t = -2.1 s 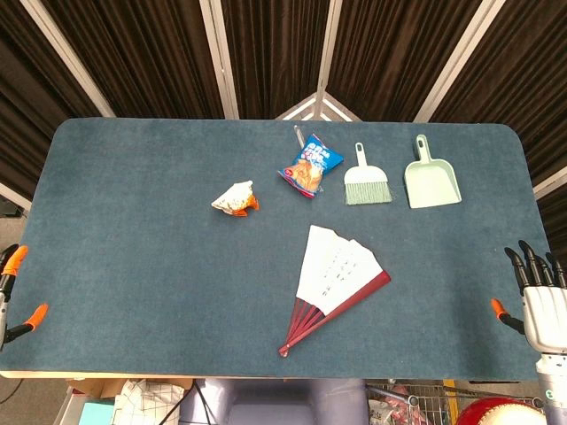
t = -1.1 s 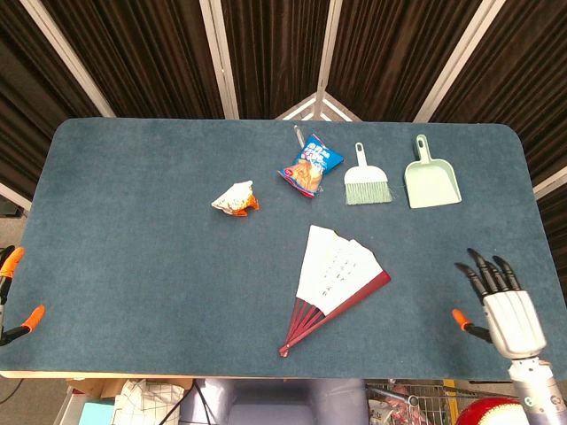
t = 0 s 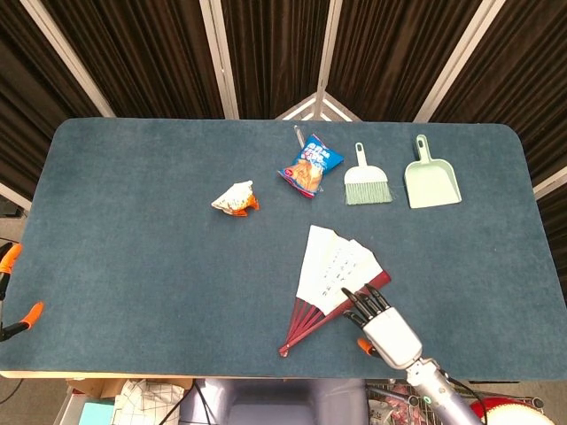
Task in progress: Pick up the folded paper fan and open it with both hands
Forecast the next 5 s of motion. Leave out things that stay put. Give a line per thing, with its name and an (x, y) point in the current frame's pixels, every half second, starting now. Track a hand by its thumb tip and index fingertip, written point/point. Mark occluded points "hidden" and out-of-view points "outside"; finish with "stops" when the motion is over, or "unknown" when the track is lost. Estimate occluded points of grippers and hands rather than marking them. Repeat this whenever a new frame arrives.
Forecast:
white paper folding fan with red ribs: (333, 278) (333, 278) (333, 278) (333, 278) (333, 277) (331, 276) (332, 276) (333, 272) (318, 263) (299, 251) (229, 282)
left robot hand: (42, 303)/(20, 244) (39, 301)/(16, 243) (40, 300)/(18, 242) (42, 299)/(21, 241) (45, 299)/(25, 242) (46, 300)/(26, 243) (46, 300)/(26, 243) (49, 301)/(31, 243) (65, 301)/(51, 245) (89, 302)/(80, 249) (132, 298)/(125, 247)
right robot hand: (359, 340)/(344, 313) (344, 332)/(329, 308) (337, 329)/(323, 308) (329, 324)/(320, 307) (327, 321)/(319, 307) (320, 322)/(313, 308) (320, 320)/(313, 306) (322, 303)/(316, 287) (306, 273)/(302, 255) (283, 249)/(280, 227) (222, 278)/(211, 257)

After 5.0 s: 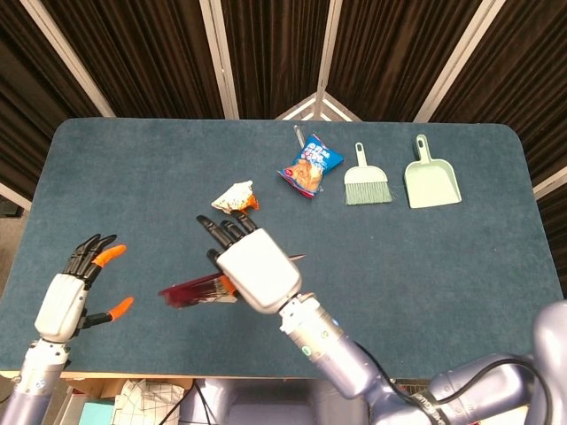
white paper folding fan with red ribs: (229, 282) (209, 295) (204, 297) (188, 308) (185, 305) (188, 289) (197, 270) (234, 248) (265, 237) (279, 232) (286, 229)
left robot hand: (132, 298)/(125, 247) (156, 324)/(161, 262) (180, 322)/(181, 276) (186, 323)/(177, 283) (169, 316)/(165, 289) (146, 302)/(144, 289) (120, 283)/(120, 271) (132, 269)/(133, 257) (161, 259)/(163, 248) (173, 250)/(175, 242) (170, 241)/(169, 234)
right robot hand: (222, 278)/(211, 257) (202, 297)/(188, 274) (197, 300)/(183, 277) (180, 312)/(167, 289) (183, 308)/(170, 285) (205, 290)/(193, 266) (242, 264)/(234, 242) (286, 239)/(283, 218) (321, 224)/(321, 205) (334, 221)/(334, 204) (347, 221)/(348, 205)

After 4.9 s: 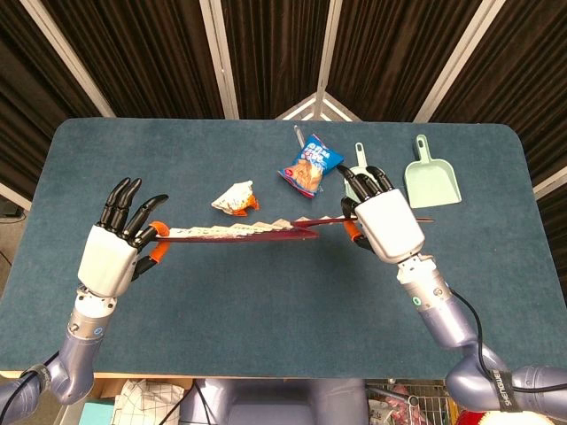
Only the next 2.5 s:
white paper folding fan with red ribs: (283, 229) (294, 227) (305, 228) (349, 257) (369, 278) (371, 285)
left robot hand: (168, 242)/(167, 235) (176, 236)/(177, 230) (183, 232)/(188, 220) (179, 233)/(187, 209) (160, 230)/(163, 199) (117, 248)/(114, 209)
right robot hand: (345, 221)/(346, 205) (357, 218)/(357, 202) (367, 220)/(369, 205) (387, 243)/(374, 206) (417, 246)/(400, 199) (434, 242)/(425, 187)

